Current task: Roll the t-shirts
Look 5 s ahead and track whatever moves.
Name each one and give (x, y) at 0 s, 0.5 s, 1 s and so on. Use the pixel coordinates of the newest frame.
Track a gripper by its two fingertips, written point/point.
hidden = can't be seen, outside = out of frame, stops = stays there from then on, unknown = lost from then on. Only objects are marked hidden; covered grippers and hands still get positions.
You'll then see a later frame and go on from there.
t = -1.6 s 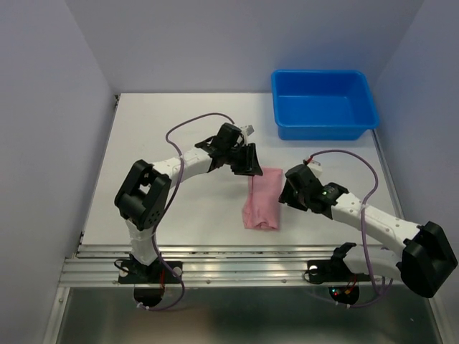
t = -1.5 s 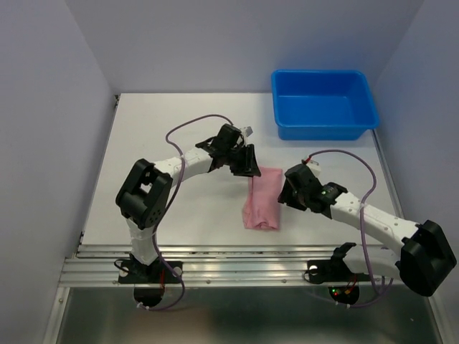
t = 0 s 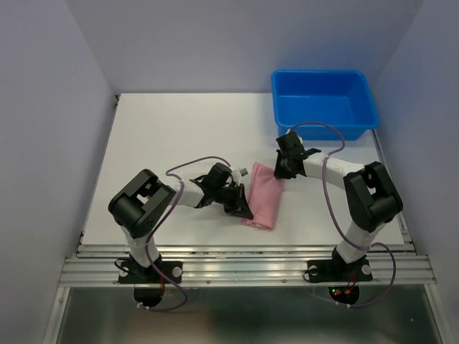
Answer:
pink rolled t-shirt: (263, 196) (260, 198) (254, 196) stops
blue plastic bin: (324, 105) (324, 105) (324, 105) (324, 107) (324, 108) (324, 110) (307, 120) (291, 126) (285, 129) stops
robot's left gripper: (252, 216)/(252, 216) (239, 203)/(239, 203) (227, 175)/(227, 175) (221, 160)/(221, 160) (214, 154)/(217, 154) (214, 154)/(216, 154) (208, 150)/(211, 149) (206, 151)/(215, 149) (204, 162)/(213, 161) (199, 179)/(211, 176) (201, 178)/(213, 174)
robot's right gripper: (277, 175)/(277, 175) (280, 195)/(280, 195) (280, 201)/(283, 203) (284, 138)/(299, 144) (278, 109)/(298, 114) (262, 133)/(281, 137) (228, 144)/(246, 146) (272, 119)/(295, 122) (285, 124)/(308, 128) (286, 158)/(308, 164) (281, 203)/(297, 212)

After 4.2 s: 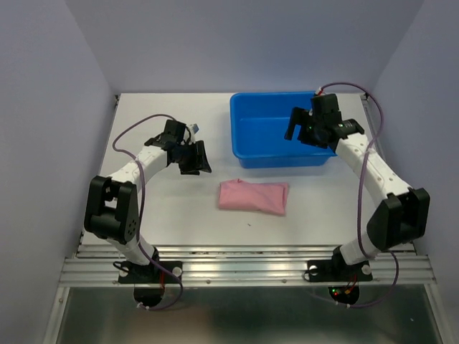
robot's left gripper: (200, 173)/(211, 171) (200, 178)/(212, 174) (202, 179)/(214, 175) (203, 180)/(214, 176) (205, 194)/(218, 190) (213, 194)/(225, 190) (216, 196)/(225, 192) (228, 200)/(228, 200) (229, 200)/(229, 200) (228, 199)/(228, 199) (226, 196)/(226, 196)
robot's right gripper: (287, 136)/(309, 142) (284, 185)/(304, 193) (277, 201)/(292, 209) (278, 200)/(278, 200) (279, 200)/(279, 200) (278, 198)/(278, 198) (278, 198)/(278, 198) (275, 196)/(282, 200) (279, 195)/(292, 201) (275, 199)/(275, 199) (279, 196)/(279, 196)

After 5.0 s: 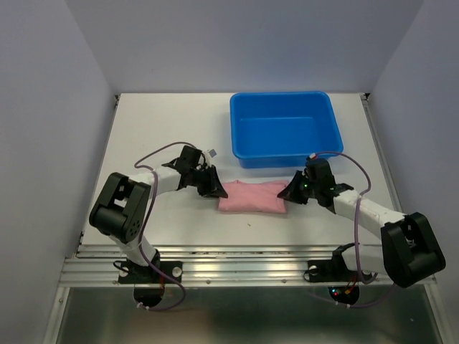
pink rolled t-shirt: (252, 197) (252, 193) (250, 194) (253, 174) (258, 153) (268, 136) (276, 137) (278, 141) (279, 145) stops
robot's left gripper: (226, 196)/(226, 196) (225, 190)/(225, 189) (224, 191)/(224, 191) (224, 186)/(224, 186) (229, 146)/(230, 146) (246, 129)/(246, 129) (255, 134)/(256, 134) (262, 148)/(262, 148) (260, 152)/(261, 152) (253, 154)/(264, 154) (252, 143)/(266, 145)
robot's right gripper: (279, 196)/(279, 196) (278, 192)/(278, 192) (276, 194)/(276, 194) (279, 183)/(279, 183) (288, 150)/(288, 150) (294, 134)/(294, 134) (305, 137)/(305, 137) (307, 148)/(307, 148) (308, 153)/(308, 153) (300, 151)/(317, 154) (300, 129)/(322, 134)

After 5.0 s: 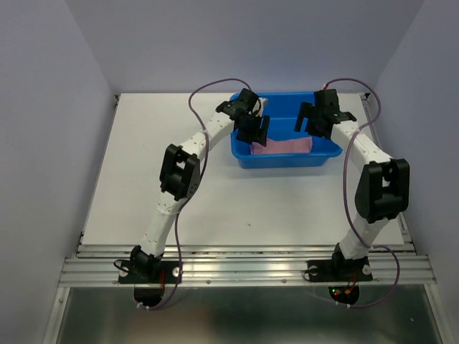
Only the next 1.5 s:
robot's left gripper: (252, 143)/(266, 145) (236, 107)/(255, 112) (199, 118)/(221, 122) (185, 124)/(208, 124)
robot's right gripper: (300, 129)/(322, 134) (326, 109)/(350, 119) (338, 144)/(362, 157) (338, 158)/(361, 172)

